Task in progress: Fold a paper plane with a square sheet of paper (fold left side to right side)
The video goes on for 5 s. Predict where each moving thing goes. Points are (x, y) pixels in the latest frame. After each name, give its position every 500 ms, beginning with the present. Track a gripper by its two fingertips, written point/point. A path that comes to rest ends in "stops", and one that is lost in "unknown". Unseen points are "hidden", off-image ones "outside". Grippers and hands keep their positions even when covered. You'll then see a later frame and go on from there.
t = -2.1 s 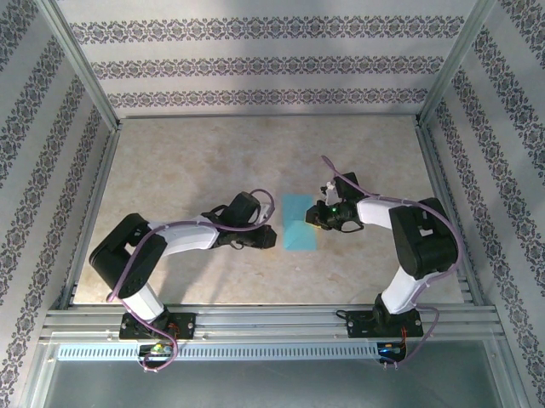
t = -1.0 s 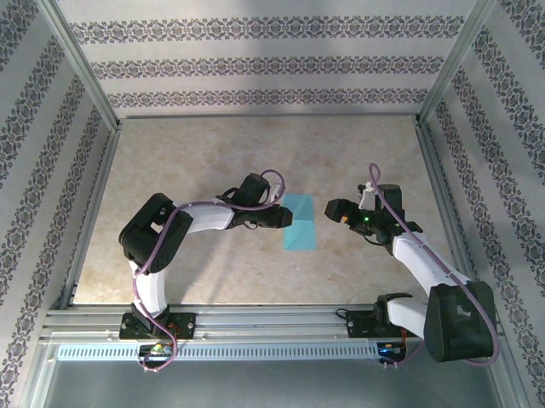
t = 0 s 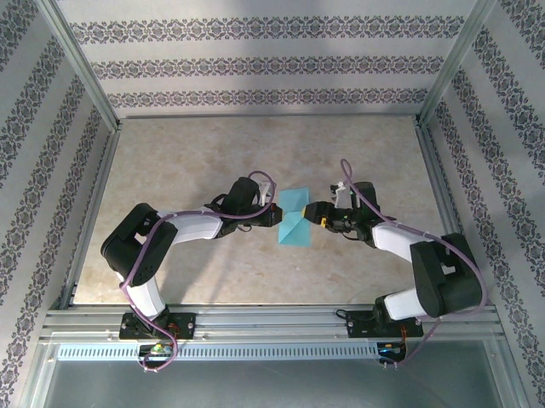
light blue paper: (294, 218) (294, 217) (294, 216) (293, 217) (293, 217) (293, 212) (297, 193) (309, 160) (308, 149) (298, 153) (287, 156)
robot's left gripper: (282, 215)/(283, 215) (281, 214)/(281, 215) (281, 215)/(281, 215) (280, 218)/(281, 218) (279, 219)/(280, 219) (269, 208)/(278, 208) (243, 185)/(260, 186) (234, 174)/(252, 176) (274, 170)/(280, 175) (287, 170)/(289, 173) (287, 171)/(287, 171)
robot's right gripper: (302, 213)/(313, 218) (297, 213)/(307, 218) (291, 206)/(300, 211) (289, 210)/(297, 214) (290, 212)/(295, 215) (292, 212)/(293, 213) (297, 189)/(297, 189) (315, 159)/(315, 159) (309, 153)/(309, 153) (303, 155)/(303, 155) (304, 156)/(303, 157)

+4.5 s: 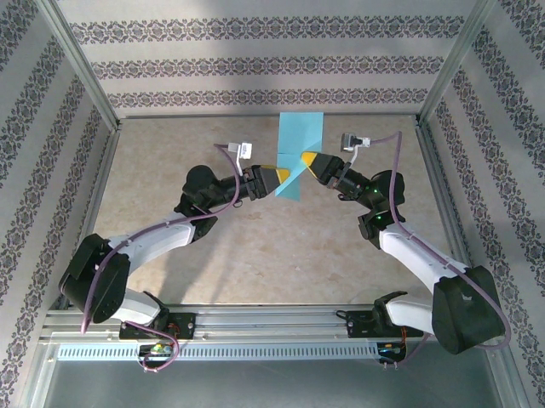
light blue paper: (298, 153) (287, 156) (277, 159) (269, 175) (263, 201) (264, 217) (267, 231) stops
robot's left gripper: (287, 170)/(289, 173) (287, 171)/(287, 171) (274, 176)/(274, 176) (263, 198)/(263, 198) (259, 216)/(259, 216) (257, 231)/(257, 231) (269, 239)/(277, 240) (274, 238)/(289, 240) (257, 211)/(272, 209) (235, 202)/(245, 196) (233, 207)/(242, 201)
robot's right gripper: (303, 155)/(303, 155) (304, 156)/(303, 157) (321, 166)/(326, 168) (341, 188)/(366, 196) (357, 196)/(384, 208) (361, 196)/(388, 209) (356, 199)/(382, 211) (347, 202)/(372, 213) (333, 203)/(343, 211) (295, 220)/(298, 222) (281, 232)/(282, 232)

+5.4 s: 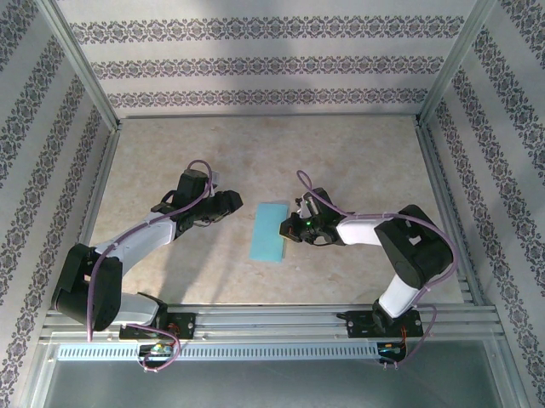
robot's left gripper: (234, 207)/(242, 202) (237, 214)/(243, 210) (250, 236)/(257, 233) (253, 237)/(259, 235) (258, 236)/(263, 234) stops
robot's right gripper: (279, 233)/(279, 233) (280, 235)/(281, 235) (282, 234)/(282, 234) (282, 234)/(282, 234) (282, 234)/(282, 234) (283, 233)/(284, 233) (291, 216)/(299, 217) (281, 249)/(294, 235) (269, 269)/(281, 247) (263, 258)/(270, 245) (266, 251)/(266, 251)

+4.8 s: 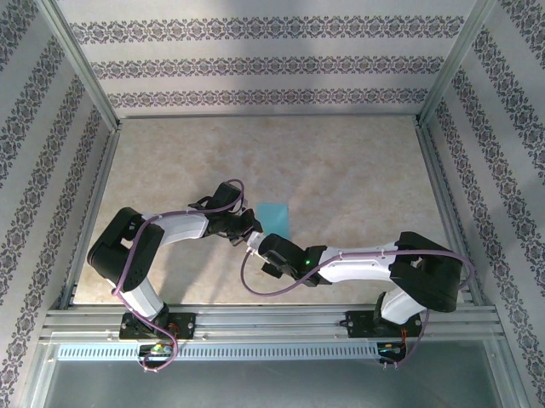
robot's left gripper: (262, 234)/(263, 234) (249, 229)/(253, 226) (262, 212)/(263, 212) (272, 227)/(272, 227) stops
robot's right gripper: (266, 251)/(266, 251) (269, 250)/(269, 250) (274, 253)/(274, 252) (274, 253)/(274, 253) (278, 250)/(278, 250) (283, 246)/(283, 246) stops

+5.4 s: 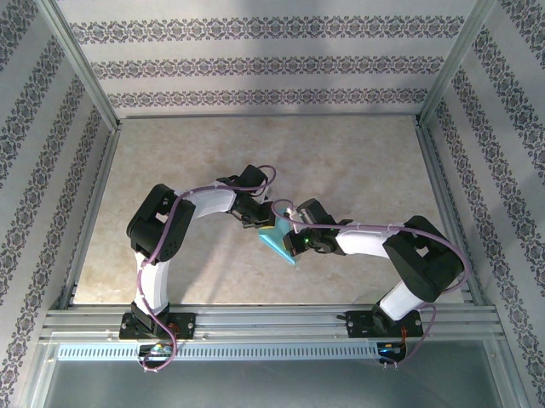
robot's left gripper: (273, 226)/(273, 226) (260, 209)/(261, 209) (264, 230)/(265, 229) (273, 235)/(274, 235) (272, 238)/(273, 238) stops
robot's right gripper: (285, 243)/(286, 242) (284, 242)/(284, 242) (282, 242)/(283, 242) (282, 242)/(282, 242) (282, 242)/(282, 242) (282, 242)/(282, 242) (282, 240)/(288, 238) (286, 240)/(286, 240) (281, 254)/(281, 254) (282, 257)/(282, 257) (283, 259)/(283, 259)

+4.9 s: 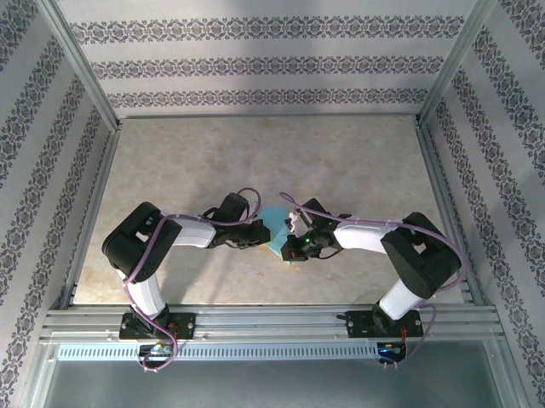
robot's left gripper: (271, 240)/(271, 239) (271, 240)/(271, 239) (271, 240)/(271, 240) (271, 240)/(272, 239) (272, 239)/(272, 239) (269, 236)/(271, 236) (275, 240)/(275, 240) (278, 245)/(278, 245) (277, 246)/(277, 246) (270, 239)/(270, 239) (255, 229)/(255, 229)
robot's right gripper: (282, 259)/(283, 259) (283, 260)/(283, 260) (290, 267)/(291, 267) (286, 258)/(287, 258) stops

